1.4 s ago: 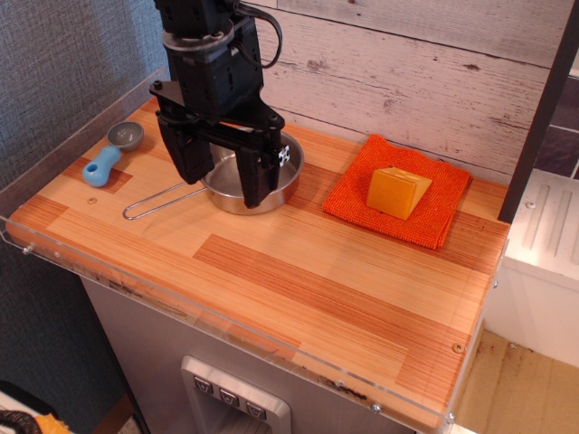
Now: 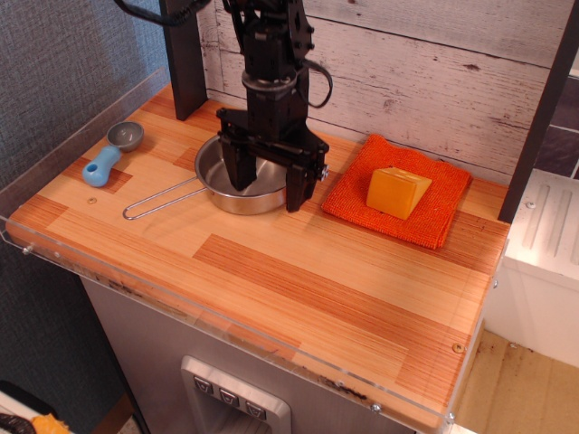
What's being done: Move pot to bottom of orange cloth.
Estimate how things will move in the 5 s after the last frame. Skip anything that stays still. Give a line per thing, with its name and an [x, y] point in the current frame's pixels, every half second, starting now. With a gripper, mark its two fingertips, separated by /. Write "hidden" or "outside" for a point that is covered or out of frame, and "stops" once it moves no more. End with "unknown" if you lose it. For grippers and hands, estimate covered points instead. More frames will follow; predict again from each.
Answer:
steel pot with wire handle: [248, 174] [247, 173] [230, 173] [199, 164] [267, 202] [323, 243] [321, 261] stops
black robot gripper: [242, 188]/[293, 210] [254, 197]/[284, 212] [260, 193]/[271, 203] [242, 171]/[256, 178] [316, 213]/[330, 220] [373, 261]/[390, 270] [365, 282]/[385, 296] [309, 195]/[376, 214] [229, 118]/[302, 132] [189, 104]/[251, 120] [166, 96]/[220, 113]

